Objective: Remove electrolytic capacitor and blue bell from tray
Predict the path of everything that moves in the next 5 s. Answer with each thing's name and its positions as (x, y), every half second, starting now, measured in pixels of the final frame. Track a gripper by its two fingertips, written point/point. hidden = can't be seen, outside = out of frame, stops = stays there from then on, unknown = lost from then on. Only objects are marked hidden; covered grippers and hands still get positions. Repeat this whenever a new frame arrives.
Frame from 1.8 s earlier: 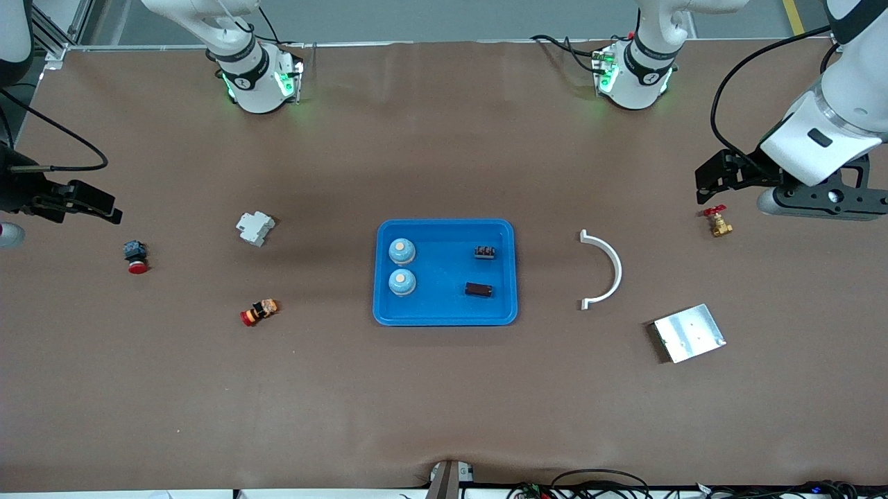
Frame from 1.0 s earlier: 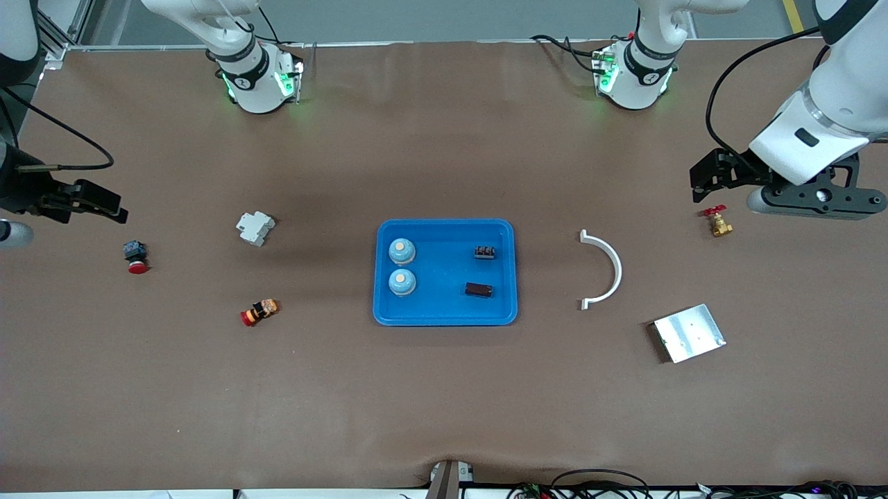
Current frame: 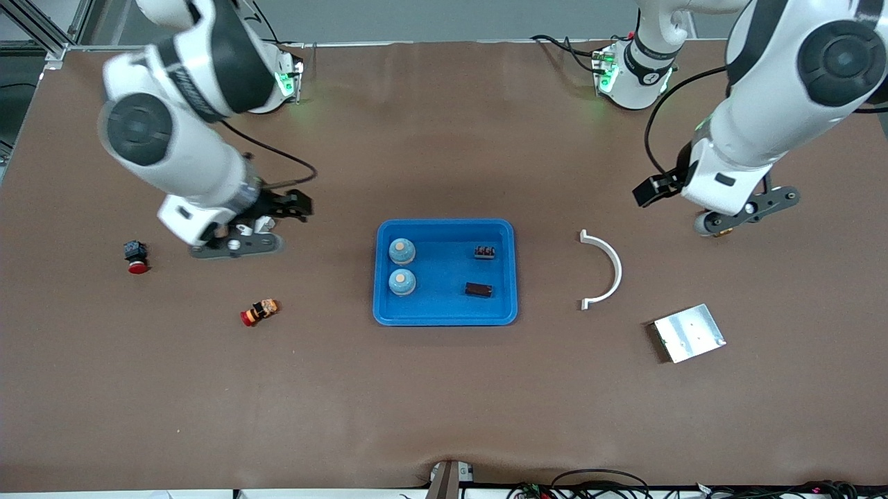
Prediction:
blue bell: (401, 251) (401, 251) (401, 251) (401, 251) (401, 251) (401, 251) (401, 251) (401, 251) (401, 251) (394, 252) (364, 256)
robot's left gripper: (643, 203)/(692, 185) (592, 244)/(624, 211) (552, 277)/(564, 236) (522, 283)/(527, 243) (510, 296)/(511, 257) (504, 302)/(504, 264) (489, 308)/(490, 272) (476, 307)/(478, 271) (476, 306)/(478, 271) (472, 297)/(474, 276) (475, 298)/(476, 286)
robot's right gripper: (257, 222)/(306, 217) (330, 239)/(372, 238) (371, 239)/(409, 240) (386, 244)/(423, 246) (388, 245)/(423, 248) (388, 245)/(424, 248) (389, 245)/(424, 247) (392, 246)/(422, 248) (396, 247)/(419, 249) (399, 246)/(422, 248) (386, 240)/(410, 243)

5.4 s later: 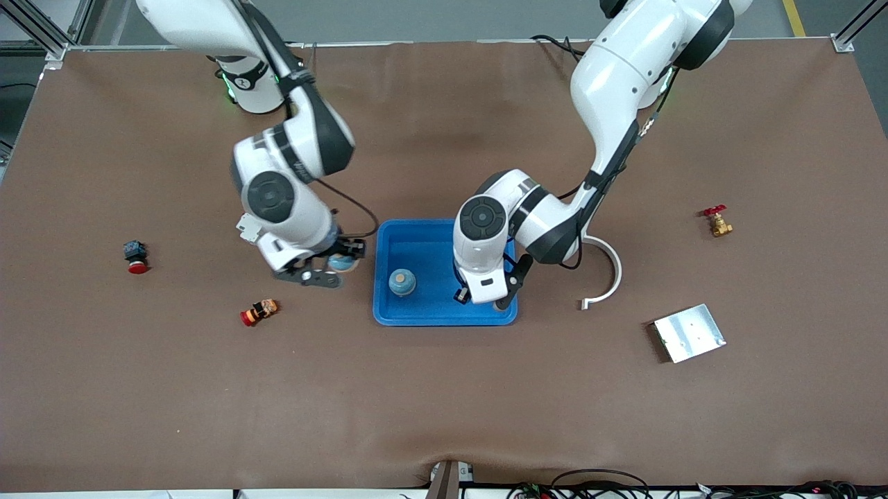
blue bell: (341, 259) (243, 259) (161, 256) (160, 245) (162, 239) (164, 238) (169, 238) (172, 238) hidden (172, 238) (172, 238)
robot's left gripper: (470, 293)/(476, 282) (490, 288)/(502, 280) (542, 275)/(556, 272) (567, 267)/(581, 268) (578, 262)/(591, 264) (578, 261)/(590, 263) (580, 263)/(592, 266) (577, 266)/(608, 271) (577, 261)/(615, 253) (551, 258)/(578, 232) (521, 256)/(534, 223)
robot's right gripper: (329, 251)/(356, 255) (219, 262)/(246, 261) (139, 256)/(165, 252) (146, 243)/(170, 239) (144, 237)/(167, 234) (152, 235)/(174, 232) (140, 234)/(173, 229) (138, 250)/(174, 245) (252, 247)/(292, 249) (333, 242)/(372, 248) (376, 248)/(412, 255)

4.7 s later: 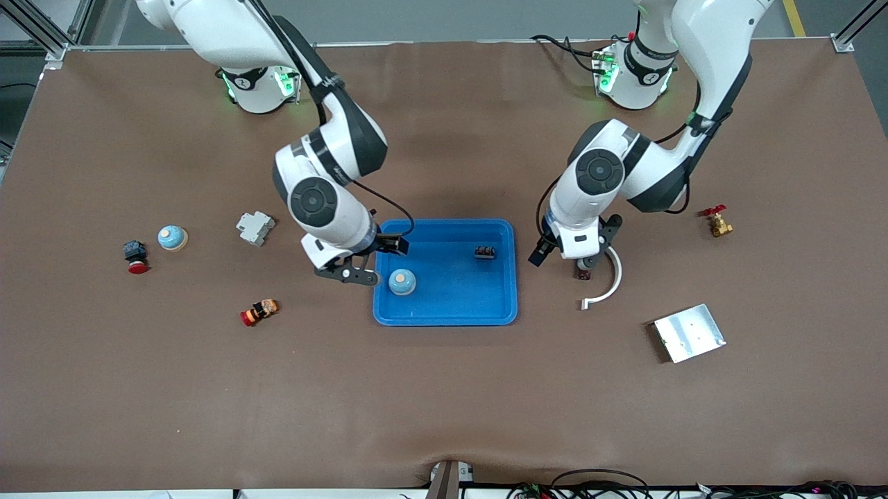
blue bell: (401, 283) (401, 283) (401, 283) (401, 283) (401, 283) (401, 283) (400, 283) (379, 290) (341, 296) (248, 301) (228, 300)
robot's left gripper: (537, 258)/(557, 228) (508, 256)/(515, 221) (494, 271)/(495, 237) (484, 273)/(486, 240) (484, 274)/(486, 241) (483, 269)/(485, 248) (483, 268)/(484, 256) (495, 267)/(502, 256) (541, 252)/(553, 245) (611, 247)/(626, 245) (639, 253)/(653, 253)
robot's right gripper: (359, 244)/(397, 251) (383, 254)/(419, 262) (385, 263)/(421, 271) (389, 269)/(424, 277) (388, 272)/(423, 281) (388, 273)/(422, 282) (393, 276)/(419, 283) (394, 282)/(417, 290) (327, 288)/(352, 297) (230, 297)/(255, 300) (211, 297)/(235, 297)

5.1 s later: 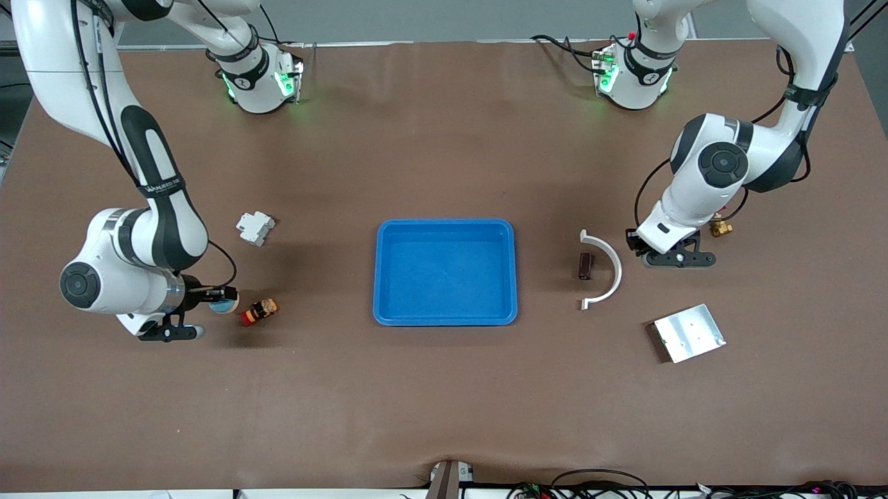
robot's left gripper: (639, 253)/(653, 253) (634, 254)/(648, 254) (641, 258)/(654, 259) (634, 261)/(647, 262) (636, 267)/(649, 268) (641, 272)/(654, 274) (634, 273)/(662, 275) (638, 272)/(676, 273) (640, 283)/(680, 283) (657, 291)/(700, 288) (684, 296)/(731, 294)
robot's right gripper: (210, 297)/(233, 296) (215, 292)/(238, 290) (206, 292)/(241, 291) (183, 295)/(221, 292) (146, 268)/(190, 264) (90, 232)/(142, 229) (66, 215)/(119, 214) (64, 212)/(117, 212) (61, 212)/(114, 212) (41, 191)/(97, 191) (30, 175)/(87, 177)

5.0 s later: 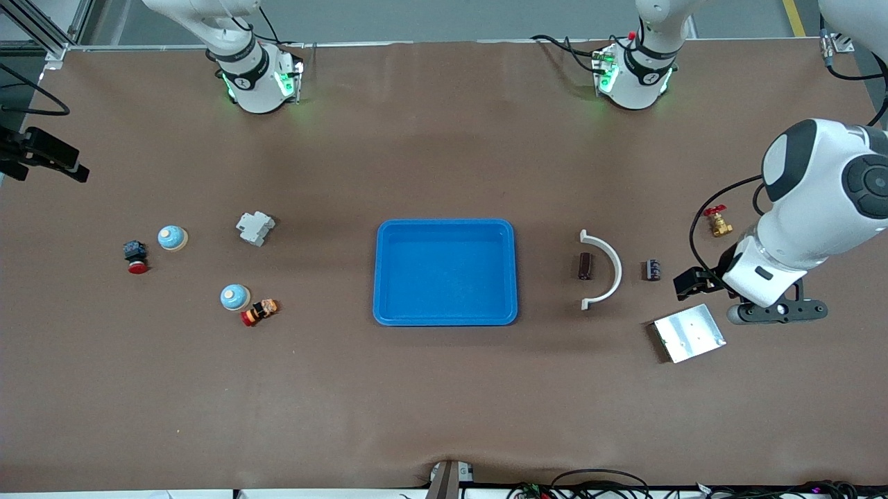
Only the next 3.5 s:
robot's left gripper: (682, 296)/(729, 294) (704, 284)/(755, 284) (711, 274)/(764, 275) (714, 244)/(770, 246) (709, 221)/(765, 224) (701, 194)/(758, 199) (704, 185)/(762, 190) (703, 184)/(761, 190)

